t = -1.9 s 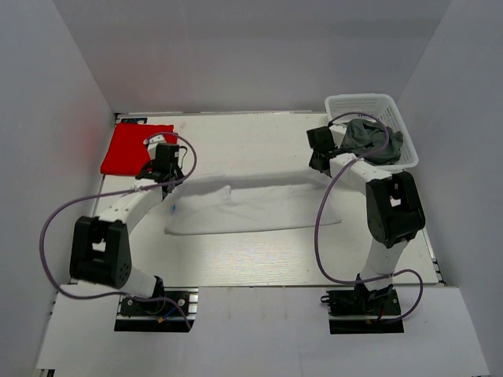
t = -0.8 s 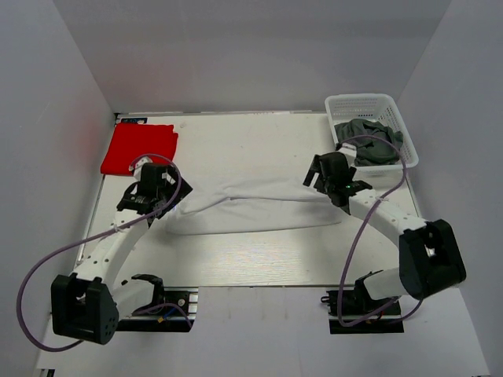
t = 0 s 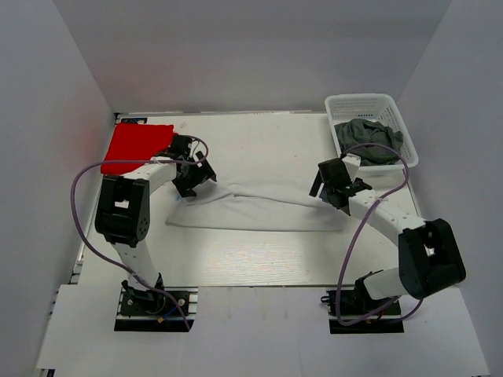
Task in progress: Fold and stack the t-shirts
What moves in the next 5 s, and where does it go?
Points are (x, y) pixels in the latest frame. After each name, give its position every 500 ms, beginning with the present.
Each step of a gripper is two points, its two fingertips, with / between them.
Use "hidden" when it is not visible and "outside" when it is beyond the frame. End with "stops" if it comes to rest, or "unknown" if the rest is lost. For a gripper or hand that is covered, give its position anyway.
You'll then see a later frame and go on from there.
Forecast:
white t-shirt: (253, 205) (252, 193) (253, 192) (255, 189) (255, 187) (255, 187) (255, 187) (255, 187) (254, 177) (253, 166) (254, 161)
robot's left gripper: (196, 194)/(215, 181) (205, 164)/(224, 154) (248, 136)/(261, 125) (263, 131)/(273, 120) (242, 120)/(259, 111) (216, 219)/(236, 211) (225, 261)/(243, 257) (235, 258)/(235, 258) (236, 240)/(236, 240) (238, 189)/(238, 189) (236, 166)/(236, 166)
robot's right gripper: (318, 191)/(341, 200) (290, 199)/(312, 202) (249, 250)/(265, 237) (245, 259)/(258, 240) (252, 241)/(270, 228) (273, 247)/(295, 244) (274, 249)/(292, 248) (280, 252)/(283, 252) (278, 234)/(278, 234) (278, 185)/(278, 185) (279, 163)/(279, 163)

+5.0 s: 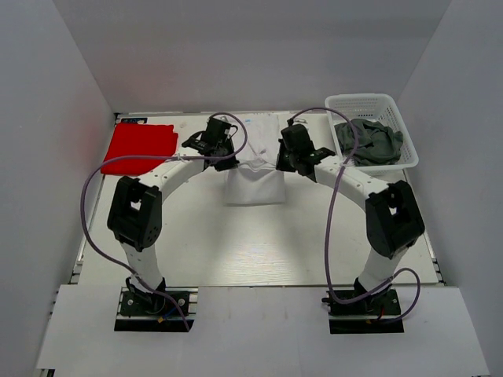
white t-shirt: (254, 161) (254, 158) (254, 158) (254, 158) (254, 160) (253, 173) (254, 196) (254, 204) (254, 202) (255, 193) (252, 185)
robot's left gripper: (236, 166)/(236, 166) (232, 159)/(235, 158) (212, 159)/(233, 151) (218, 198)/(237, 191) (230, 198)/(230, 198) (232, 214)/(232, 214) (230, 223)/(230, 223) (225, 202)/(225, 202) (223, 181)/(223, 181) (223, 168)/(223, 168) (219, 161)/(219, 161)
robot's right gripper: (279, 164)/(279, 164) (275, 153)/(278, 153) (267, 153)/(288, 155) (272, 188)/(292, 191) (278, 194)/(282, 195) (284, 198)/(284, 198) (294, 227)/(294, 227) (289, 213)/(289, 213) (287, 194)/(287, 194) (286, 174)/(286, 174) (279, 162)/(279, 162)

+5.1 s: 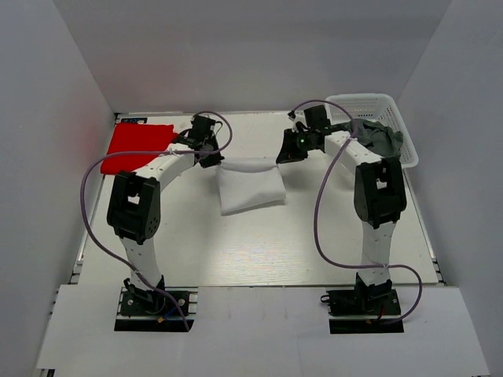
white t-shirt: (251, 185) (249, 185) (247, 184) (246, 184) (246, 184) (246, 184) (246, 184) (246, 184) (246, 184) (234, 178) (205, 165)
robot's left gripper: (218, 162)/(218, 162) (201, 162)/(222, 153) (221, 164)/(240, 157) (218, 172)/(237, 163) (219, 165)/(239, 157) (231, 208)/(250, 203) (220, 204)/(241, 198) (203, 189)/(225, 181) (221, 184)/(224, 183) (214, 163)/(214, 163) (178, 146)/(178, 146)
robot's right gripper: (277, 161)/(280, 161) (273, 154)/(285, 153) (248, 183)/(260, 177) (250, 197)/(261, 195) (252, 190)/(263, 185) (253, 186)/(263, 189) (259, 177)/(273, 175) (279, 185)/(296, 184) (296, 198)/(316, 197) (297, 200)/(318, 199) (297, 204)/(319, 203)

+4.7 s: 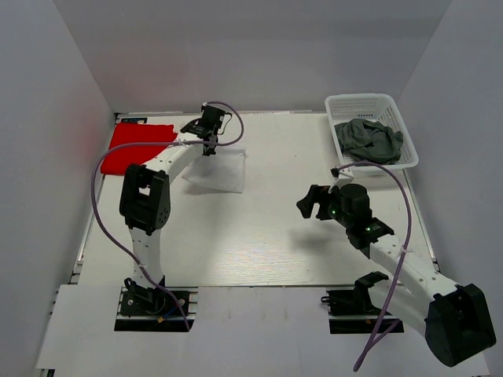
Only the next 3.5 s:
white t-shirt: (217, 170) (194, 160) (171, 151) (159, 146) (149, 145) (142, 147) (137, 149) (135, 150)
robot's left gripper: (199, 151)/(199, 151) (165, 139)/(165, 139) (155, 123)/(155, 123) (150, 116)/(150, 116) (133, 117)/(133, 117) (130, 126)/(130, 126) (116, 125)/(140, 128) (175, 149)/(198, 145)

